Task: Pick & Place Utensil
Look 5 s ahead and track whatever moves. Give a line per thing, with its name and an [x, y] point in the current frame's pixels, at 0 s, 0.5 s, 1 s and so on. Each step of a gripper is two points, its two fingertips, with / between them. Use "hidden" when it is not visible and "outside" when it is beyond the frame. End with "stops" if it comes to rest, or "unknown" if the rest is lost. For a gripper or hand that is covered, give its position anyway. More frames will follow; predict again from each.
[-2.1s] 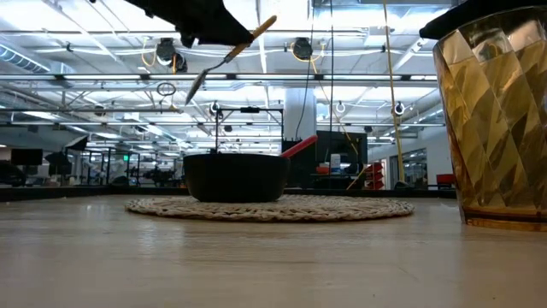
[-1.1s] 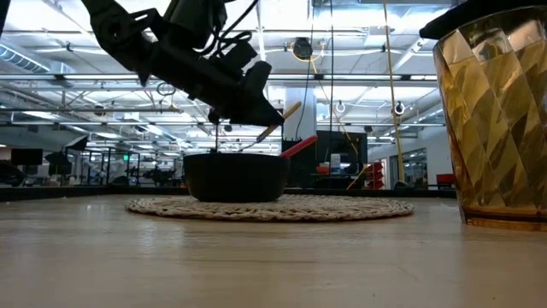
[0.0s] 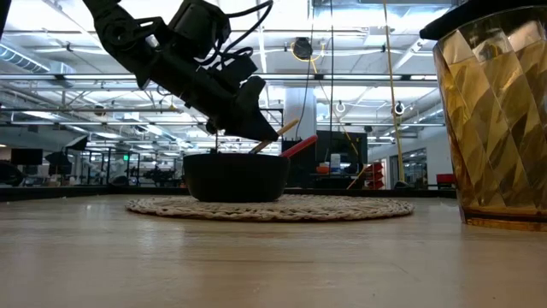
wooden-handled utensil: [254, 151] [260, 163] [263, 169] stops
amber faceted cup: [508, 120] [508, 120] [508, 120] [508, 120] [508, 120] [508, 120] [509, 120] [516, 121] [511, 117] [499, 107] [459, 88]
robot's left gripper: [272, 138]/[275, 137] [269, 141]/[274, 140] [264, 95]/[268, 93] [196, 42]/[191, 37] [171, 61]/[165, 56] [171, 61]/[165, 56] [172, 59]/[166, 54] [172, 59]/[166, 54] [171, 59]/[165, 54] [171, 60]/[165, 56] [168, 70]/[161, 66]
robot's right gripper: [433, 29]/[428, 34] [433, 29]/[428, 34] [433, 28]/[427, 33] outside/[427, 5] [436, 8]/[427, 19] [470, 39]/[459, 50] [483, 68]/[473, 77] [474, 83]/[465, 91] [467, 84]/[466, 85] [463, 79]/[462, 80] [440, 63]/[439, 64]

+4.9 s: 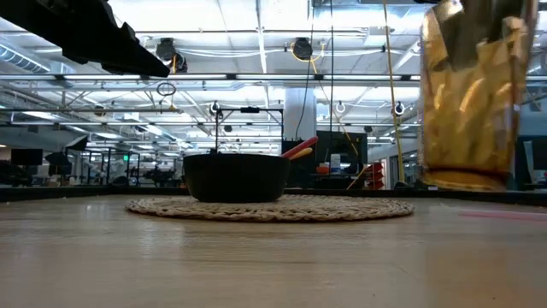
amber faceted cup: [473, 92] [404, 74] [381, 97] [358, 120] [340, 139] [340, 143] stops
robot's left gripper: [168, 70]/[161, 66] [171, 62]/[164, 58] [171, 61]/[165, 55] [172, 61]/[166, 56] [173, 62]/[167, 58] [173, 62]/[167, 58] [171, 61]/[165, 57] [171, 61]/[165, 57] stops
robot's right gripper: [448, 67]/[447, 68] [402, 56]/[402, 57] [367, 82]/[367, 83] [351, 110]/[351, 111] [343, 108]/[343, 109] [348, 115]/[348, 116] [346, 118]/[346, 120] [339, 105]/[339, 108] [343, 91]/[343, 95] [373, 46]/[372, 51] [434, 69]/[431, 74]

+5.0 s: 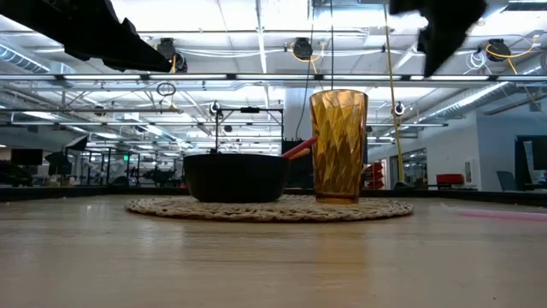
pink straw: [508, 214] [508, 214] [508, 214] [508, 214] [508, 214] [508, 214] [511, 214] [520, 213] [525, 213] [526, 211] [517, 172]
robot's right gripper: [434, 69]/[431, 74] [494, 148]/[492, 151] [513, 176]/[513, 181] [507, 176]/[508, 181] [523, 198]/[522, 200] [527, 202]/[527, 203] [530, 204]/[532, 204] outside outside [545, 201]/outside [487, 154]/[487, 154]

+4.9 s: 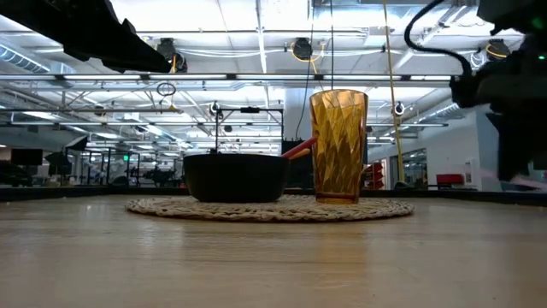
pink straw: [525, 182] [496, 142] [460, 102] [422, 62] [385, 21] [352, 8] [341, 36] [341, 61] [344, 83] [348, 90] [350, 100]
robot's right gripper: [503, 168]/[503, 168] [460, 121]/[460, 121] [430, 82]/[430, 82] [404, 17]/[404, 17] outside outside outside [337, 8]/[337, 8] [350, 34]/[350, 34] [351, 39]/[351, 39] [351, 38]/[351, 41]

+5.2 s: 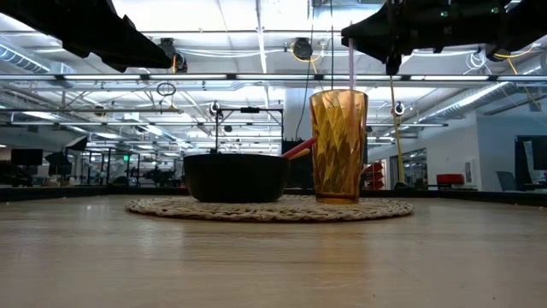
pink straw: [352, 109] [364, 110] stops
robot's left gripper: [169, 61]/[163, 55] [174, 49]/[167, 43] [195, 3]/outside [220, 16]/[220, 10] [182, 15]/[179, 9] [158, 53]/[156, 46] [153, 67]/[149, 61] [144, 48]/[140, 42] [136, 61]/[131, 54] [132, 74]/[126, 68] [131, 74]/[123, 68]
robot's right gripper: [351, 33]/[351, 40] outside/[363, 7] outside outside/[417, 0] [430, 30]/[421, 39] [429, 60]/[421, 68] [430, 75]/[421, 83] [438, 63]/[427, 72] [438, 63]/[427, 71] [440, 69]/[428, 78] [440, 73]/[428, 80]

